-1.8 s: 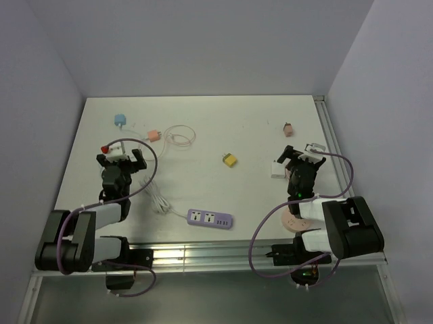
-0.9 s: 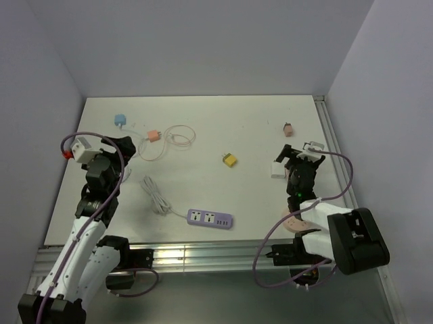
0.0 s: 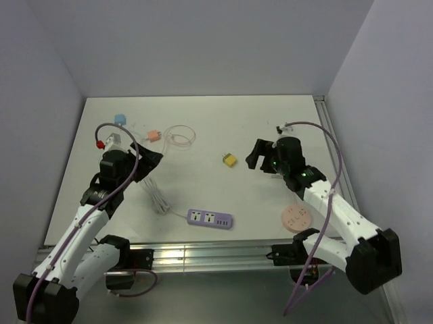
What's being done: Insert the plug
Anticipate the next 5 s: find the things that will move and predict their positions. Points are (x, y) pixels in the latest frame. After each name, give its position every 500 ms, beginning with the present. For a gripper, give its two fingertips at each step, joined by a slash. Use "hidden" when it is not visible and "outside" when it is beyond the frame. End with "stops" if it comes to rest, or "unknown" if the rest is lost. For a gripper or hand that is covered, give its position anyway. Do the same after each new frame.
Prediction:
yellow plug adapter: (229, 160) (229, 160) (230, 160) (226, 163) (220, 171) (214, 181) (212, 184) (210, 186) (208, 186) (207, 183) (206, 182)
robot's left gripper: (149, 165)/(161, 155) (166, 171)/(177, 164) (166, 170)/(177, 164) (172, 171)/(181, 166) (192, 177)/(199, 171) (208, 183)/(213, 178) (211, 180)/(213, 178) (209, 184)/(211, 180) (206, 186)/(207, 181) (206, 184)/(206, 178) (206, 188)/(207, 174)
robot's right gripper: (247, 158)/(266, 161) (220, 159)/(238, 156) (223, 163)/(237, 159) (225, 167)/(235, 164) (211, 186)/(218, 180) (208, 187)/(213, 180) (212, 194)/(223, 184) (212, 186)/(221, 179) (207, 187)/(216, 179) (204, 187)/(213, 179) (203, 184)/(209, 180)

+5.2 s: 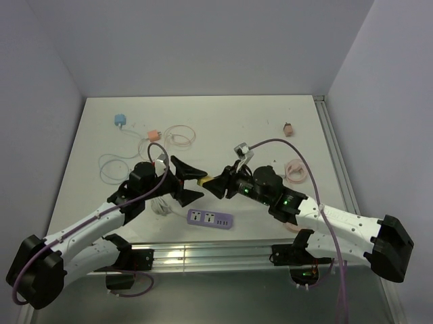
yellow plug adapter: (205, 182) (207, 182) (211, 191) (215, 203) (212, 207) stops
robot's left gripper: (202, 193)/(206, 173) (163, 179)/(172, 165) (151, 173)/(160, 161) (153, 175)/(163, 165) (153, 177)/(164, 168) stops
robot's right gripper: (203, 184)/(210, 180) (205, 177)/(214, 177) (208, 194)/(220, 196) (210, 201)/(221, 204) (206, 206)/(217, 209) (207, 207)/(218, 209) (206, 209)/(217, 211) (206, 209)/(217, 210) (206, 210)/(217, 211) (203, 210)/(217, 209) (195, 189)/(219, 190)

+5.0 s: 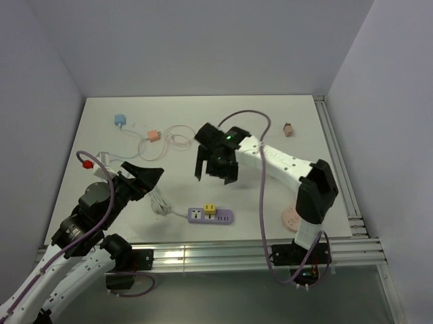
white charger plug: (278, 169) (278, 169) (278, 169) (277, 170) (267, 171) (229, 177) (217, 193) (213, 202) (214, 205) (213, 201) (212, 195)
robot's left gripper: (150, 177)/(162, 168) (151, 177)/(163, 169) (156, 178)/(168, 171) (159, 178)/(172, 171) (160, 178)/(173, 172) (157, 176)/(172, 169) (180, 173)/(193, 169) (205, 191)/(214, 188) (215, 200)/(218, 198) (215, 194)/(217, 190) (212, 188)/(213, 184)
robot's right gripper: (201, 179)/(224, 183) (252, 148)/(271, 162) (263, 156)/(285, 161) (267, 167)/(287, 168) (266, 168)/(280, 169) (217, 174)/(227, 164) (212, 201)/(216, 187) (209, 211)/(210, 197) (210, 210)/(212, 195) (212, 204)/(222, 183) (210, 201)/(220, 179)

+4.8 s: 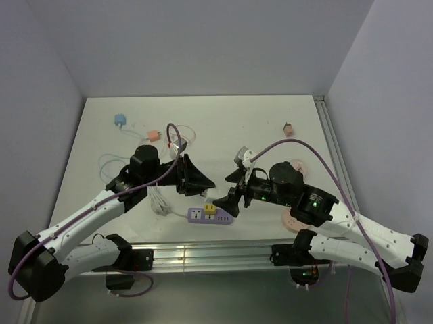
white charger plug: (212, 195) (212, 194) (212, 192) (216, 182) (218, 178) (216, 179) (214, 179) (212, 180) (212, 183) (211, 184) (210, 180)
robot's left gripper: (212, 189)/(214, 185) (211, 189)/(212, 185) (185, 175)/(198, 173) (180, 167)/(188, 177) (198, 170)/(204, 175) (205, 170)/(204, 172) (208, 173)/(207, 173) (211, 176)/(210, 176) (212, 176)/(212, 175) (209, 184)/(211, 176) (206, 181)/(207, 170)
robot's right gripper: (213, 200)/(224, 179) (207, 202)/(211, 188) (210, 200)/(217, 189) (216, 179)/(220, 181) (217, 181)/(217, 183) (214, 181)/(214, 183) (212, 182)/(212, 183) (210, 180)/(211, 181) (209, 181)/(211, 181) (219, 183)/(228, 173) (208, 190)/(218, 178)

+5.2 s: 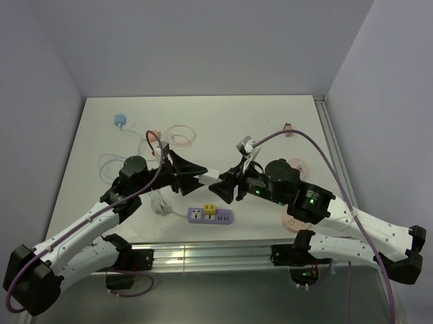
white charger plug: (210, 178) (209, 179) (209, 181) (205, 185) (200, 190) (195, 194) (195, 202) (196, 207) stops
robot's left gripper: (206, 181)/(207, 170) (207, 181)/(207, 170) (206, 182)/(206, 172) (192, 185)/(199, 171) (141, 169)/(153, 154) (128, 171)/(143, 156) (129, 172)/(145, 158) (133, 172)/(148, 158) stops
robot's right gripper: (209, 186)/(219, 176) (211, 182)/(221, 174) (207, 182)/(213, 175) (207, 189)/(213, 184) (189, 187)/(198, 186) (189, 188)/(199, 189) (192, 201)/(200, 202) (192, 206)/(201, 207) stops

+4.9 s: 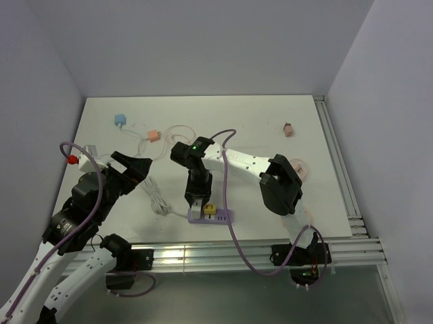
yellow plug adapter: (210, 209) (210, 211) (210, 211) (208, 212) (209, 207) (209, 207) (209, 207) (208, 207) (207, 207) (204, 208) (185, 211)
white charger plug: (196, 209) (197, 210) (195, 212) (194, 213) (195, 211) (196, 211) (196, 211) (195, 212) (193, 213) (190, 214) (172, 219)
purple power strip: (210, 216) (210, 217) (210, 218) (209, 219) (210, 213) (210, 213) (210, 213) (209, 214) (208, 214) (205, 215) (187, 219)
robot's left gripper: (134, 172)/(150, 159) (135, 173)/(151, 160) (136, 173)/(151, 160) (136, 173)/(152, 160) (137, 173)/(154, 161) (138, 173)/(155, 161) (143, 168)/(160, 158) (150, 169)/(166, 160) stops
robot's right gripper: (193, 207)/(201, 209) (193, 209)/(202, 210) (192, 212)/(201, 213) (191, 216)/(200, 216) (187, 207)/(202, 205) (192, 190)/(212, 189) (225, 203)/(240, 205) (218, 203)/(226, 205) (225, 204)/(234, 205) (221, 207)/(225, 207) (188, 210)/(190, 210)

